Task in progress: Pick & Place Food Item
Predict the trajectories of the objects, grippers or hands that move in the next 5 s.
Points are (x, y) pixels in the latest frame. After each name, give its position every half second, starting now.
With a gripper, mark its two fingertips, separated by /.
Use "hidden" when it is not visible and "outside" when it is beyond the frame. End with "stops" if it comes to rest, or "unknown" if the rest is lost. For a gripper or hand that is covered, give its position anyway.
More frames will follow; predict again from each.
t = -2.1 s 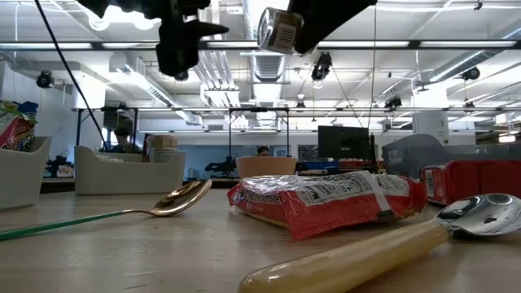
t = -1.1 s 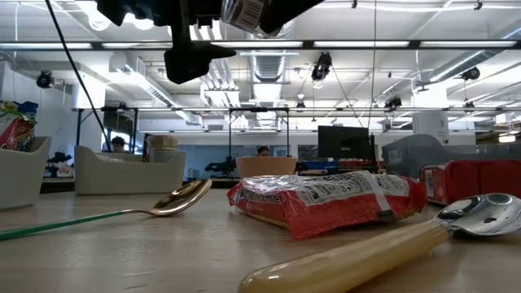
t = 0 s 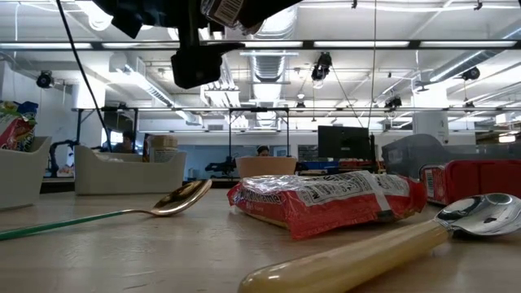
small glass spice jar: (230, 10) (227, 7) (221, 4) (219, 4) (210, 1) (203, 2) (190, 2) hidden hidden hidden hidden
robot's left gripper: (241, 45)/outside (238, 26)/outside (238, 19)/outside (238, 19)/outside (228, 9)/outside (219, 16)/outside (203, 14)/outside outside outside outside outside
robot's right gripper: (245, 25)/(234, 23) (242, 22)/(231, 20) (239, 17)/(225, 17) (238, 22)/(229, 20) (229, 7)/(226, 10) outside/(220, 4) (223, 7)/(233, 6) (222, 19)/(242, 22) (198, 43)/(236, 47) (178, 53)/(220, 62) outside

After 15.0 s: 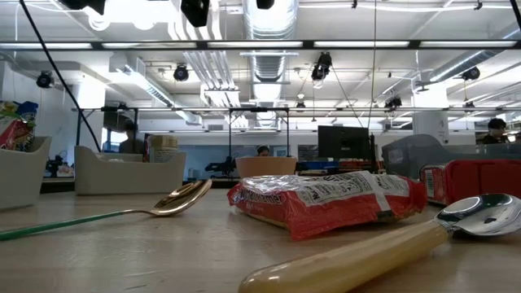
small glass spice jar: hidden hidden hidden hidden hidden hidden hidden hidden hidden (227, 43) (237, 56)
robot's left gripper: outside outside outside outside outside outside outside outside (215, 23)/outside (197, 50)/(211, 11) (215, 61)/(234, 26)
robot's right gripper: outside outside outside outside outside outside outside outside outside/(210, 12) (220, 40)/(228, 43) (229, 58)/(237, 58)

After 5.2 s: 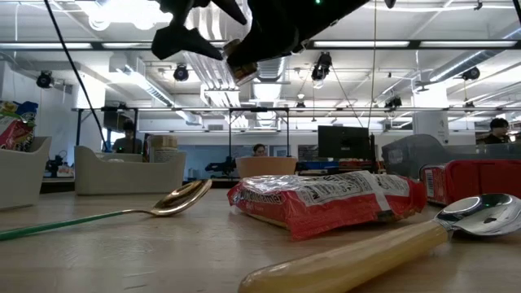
small glass spice jar: (241, 62) (242, 63) (242, 62) (242, 62) (219, 58) (165, 61) (124, 81) (110, 106) (102, 133) (98, 151) hidden
robot's left gripper: (224, 59)/(245, 25) (236, 77)/(261, 48) (243, 70)/(256, 54) (243, 69)/(256, 53) (232, 61)/(244, 45) (150, 63)/(159, 57) (118, 82)/(128, 85) (105, 118)/(115, 122) (95, 143)/(104, 145) (95, 159)/(105, 160) (93, 170)/(104, 171)
robot's right gripper: (233, 63)/(241, 63) (234, 64)/(243, 63) (234, 61)/(242, 60) (234, 60)/(242, 60) (231, 61)/(250, 59) (254, 91)/(274, 88) (257, 92)/(277, 89) (265, 99)/(282, 93) (270, 109)/(286, 101) stops

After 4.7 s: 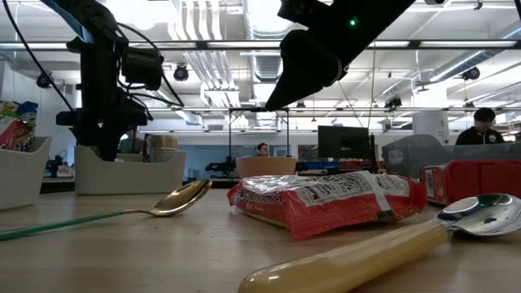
gold spoon with green handle: (106, 212) (106, 212) (106, 212) (106, 212) (106, 212) (106, 212) (106, 212) (106, 212) (106, 212) (112, 211) (119, 210)
robot's left gripper: (96, 165)/(107, 166) (90, 174)/(101, 175) (89, 174)/(105, 176) (88, 175)/(106, 176) (94, 150)/(110, 150) (105, 121)/(116, 113) (130, 114)/(136, 95) (132, 160)/(138, 149) (111, 217)/(115, 225) (122, 231)/(122, 232) (138, 224)/(138, 224)
robot's right gripper: (269, 108)/(286, 100) (269, 107)/(285, 100) (269, 108)/(286, 100) (269, 108)/(286, 100) (271, 112)/(286, 104) (276, 108)/(291, 106) (313, 55)/(325, 71) (323, 79)/(336, 92) (327, 73)/(337, 88) stops

